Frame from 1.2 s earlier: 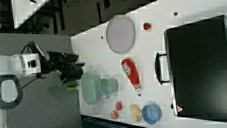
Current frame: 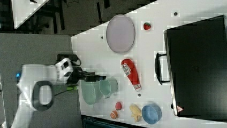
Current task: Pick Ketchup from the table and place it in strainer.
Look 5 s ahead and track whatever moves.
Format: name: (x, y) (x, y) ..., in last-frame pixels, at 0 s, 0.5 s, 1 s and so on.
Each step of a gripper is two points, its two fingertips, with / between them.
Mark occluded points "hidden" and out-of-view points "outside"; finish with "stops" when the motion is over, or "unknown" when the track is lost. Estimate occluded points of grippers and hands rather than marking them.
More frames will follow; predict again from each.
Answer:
red ketchup bottle: (131, 73) (131, 73) (131, 73) (128, 73) (124, 73) (119, 73) (108, 76) (92, 82) (76, 87) (78, 89) (83, 88)
black two-finger gripper: (106, 77)/(95, 74) (117, 72)/(106, 74) (127, 69)/(117, 74) (129, 70)/(121, 74) (128, 72)/(120, 74) (126, 73)/(120, 74) (116, 77)/(111, 78) (100, 83)/(95, 83) (83, 89)/(79, 89) (85, 91)/(81, 91) (82, 89)/(77, 88)

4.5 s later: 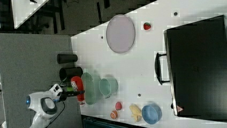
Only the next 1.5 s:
red ketchup bottle: (78, 89) (83, 89) (88, 88) (92, 88)
black two-finger gripper: (85, 92)/(81, 91) (82, 89)/(77, 88) (79, 87)/(73, 85) (77, 85)/(69, 82)

